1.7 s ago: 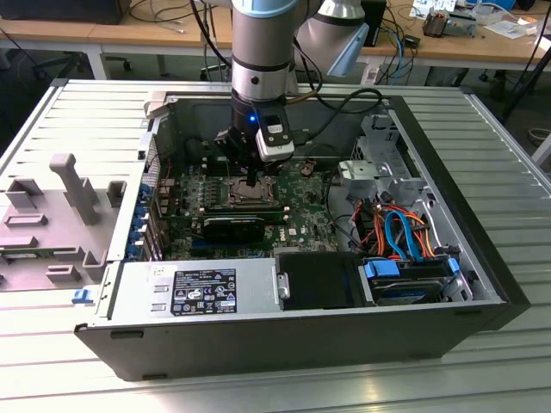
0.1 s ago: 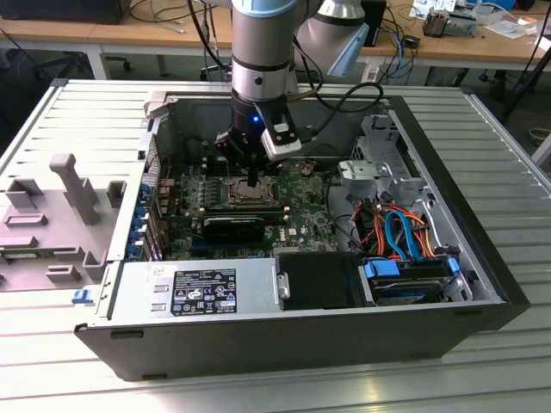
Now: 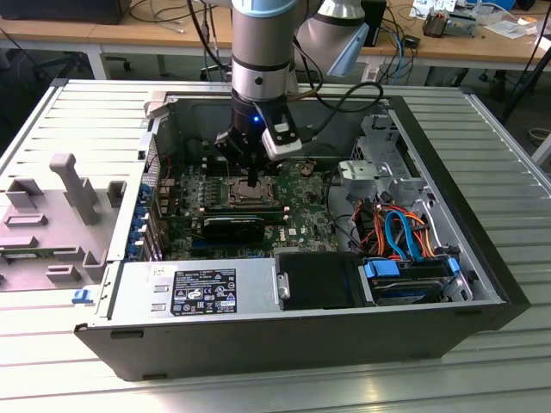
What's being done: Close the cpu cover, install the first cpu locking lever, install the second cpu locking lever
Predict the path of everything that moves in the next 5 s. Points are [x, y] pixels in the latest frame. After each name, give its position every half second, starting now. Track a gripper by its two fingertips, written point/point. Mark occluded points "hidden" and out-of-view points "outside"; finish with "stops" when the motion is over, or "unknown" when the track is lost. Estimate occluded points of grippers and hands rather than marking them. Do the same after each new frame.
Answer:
gripper: [253, 184]/[252, 183] [253, 184]/[252, 184] [253, 184]/[252, 184] [253, 184]/[252, 184] [253, 184]/[253, 184] [253, 184]/[253, 184] [253, 184]/[253, 184] [253, 184]/[253, 184] [247, 184]/[247, 184] [240, 183]/[239, 183] [232, 183]/[232, 183]

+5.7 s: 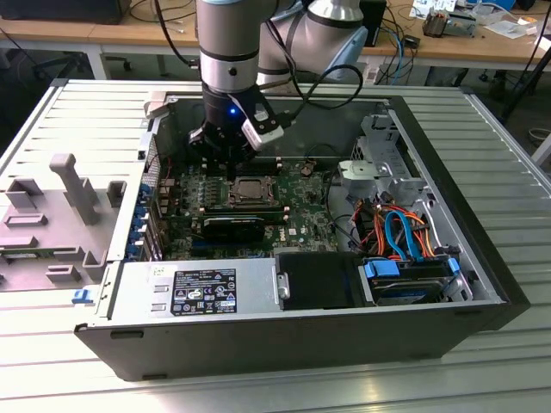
metal CPU locking lever: [226, 167] [226, 167] [226, 167] [226, 167] [226, 167] [227, 166] [228, 166] [228, 165] [234, 166] [245, 168] [245, 168]
gripper: [231, 177]/[231, 177] [230, 173]/[230, 173] [229, 168]/[228, 168] [224, 163]/[224, 163] [221, 159]/[221, 159] [220, 154]/[220, 154] [221, 151]/[221, 151] [223, 151]/[223, 151] [226, 152]/[226, 152] [229, 152]/[229, 152] [231, 154]/[231, 154]

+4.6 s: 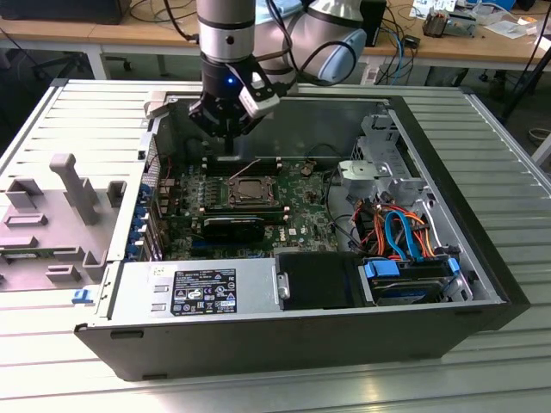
gripper: [229, 152]/[229, 152] [231, 154]/[231, 154] [232, 158]/[232, 158] [233, 162]/[233, 162] [233, 166]/[233, 166] [234, 169]/[234, 169] [234, 170]/[234, 170] [235, 171]/[234, 171] [236, 172]/[236, 172] [239, 172]/[238, 173] [243, 173]/[242, 173]

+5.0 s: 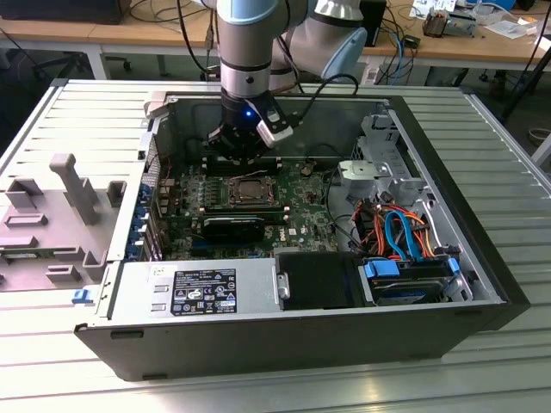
gripper: [243, 173]/[242, 173] [248, 173]/[247, 173] [251, 174]/[251, 174] [255, 175]/[255, 175] [257, 176]/[257, 176] [258, 173]/[258, 173] [257, 165]/[257, 165] [249, 164]/[249, 164] [234, 163]/[234, 163] [234, 169]/[234, 169] [234, 172]/[234, 172]

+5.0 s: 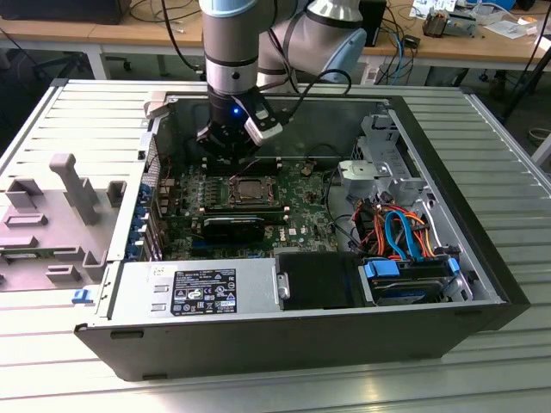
metal CPU locking lever: [245, 168] [245, 168] [246, 169] [247, 171] [248, 173] [249, 176] stops
gripper: [234, 172]/[234, 172] [233, 173]/[233, 173] [233, 175]/[233, 175] [234, 176]/[233, 176] [237, 177]/[237, 177] [241, 178]/[241, 178] [244, 178]/[244, 178] [247, 176]/[246, 176] [249, 175]/[249, 175] [252, 175]/[252, 176] [254, 176]/[254, 176]

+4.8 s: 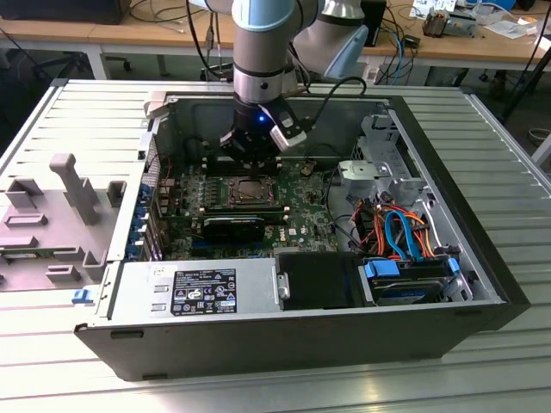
metal CPU locking lever: [250, 179] [250, 180] [250, 180] [249, 178] [246, 170] stops
gripper: [253, 176]/[253, 176] [255, 176]/[255, 176] [256, 178]/[256, 178] [257, 179]/[257, 180] [259, 180]/[259, 180] [259, 178]/[259, 178] [260, 173]/[259, 173] [256, 174]/[256, 174] [247, 175]/[247, 175] [239, 175]/[239, 175] [232, 175]/[231, 175]

